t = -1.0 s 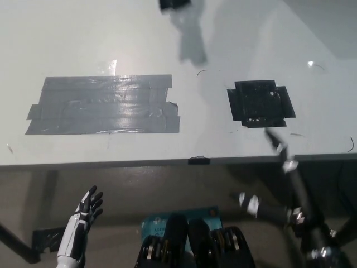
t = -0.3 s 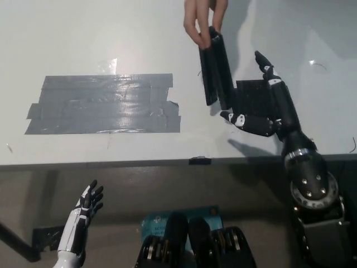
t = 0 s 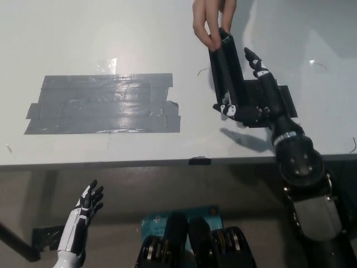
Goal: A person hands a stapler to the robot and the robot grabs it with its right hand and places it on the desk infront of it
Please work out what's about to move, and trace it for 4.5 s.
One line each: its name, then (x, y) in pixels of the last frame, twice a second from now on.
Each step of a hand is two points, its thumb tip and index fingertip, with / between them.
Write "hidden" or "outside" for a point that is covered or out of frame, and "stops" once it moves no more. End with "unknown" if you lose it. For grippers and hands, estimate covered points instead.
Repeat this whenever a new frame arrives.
black stapler: (229, 73) (239, 76) (247, 85) (245, 82) (222, 85) (209, 105) (205, 111) stops
left white and black robot hand: (90, 190)/(96, 180) (103, 190)/(98, 176) (106, 192)/(98, 176) (107, 191)/(98, 175) (107, 190)/(98, 174) (107, 187)/(98, 171) (109, 185)/(101, 168) (111, 183)/(103, 166) (104, 181)/(102, 166) (99, 185)/(102, 174)
right black robot hand: (213, 106)/(245, 48) (206, 93)/(243, 44) (229, 90)/(249, 68) (230, 84)/(250, 61) (207, 92)/(215, 60) (203, 112)/(202, 83) (203, 122)/(202, 83) (205, 109)/(205, 61) (217, 39)/(233, 19) (240, 82)/(271, 29)
human hand: (226, 33)/(217, 49) (235, 35)/(226, 48) (241, 48)/(231, 58) (245, 41)/(223, 39) outside outside outside outside outside outside

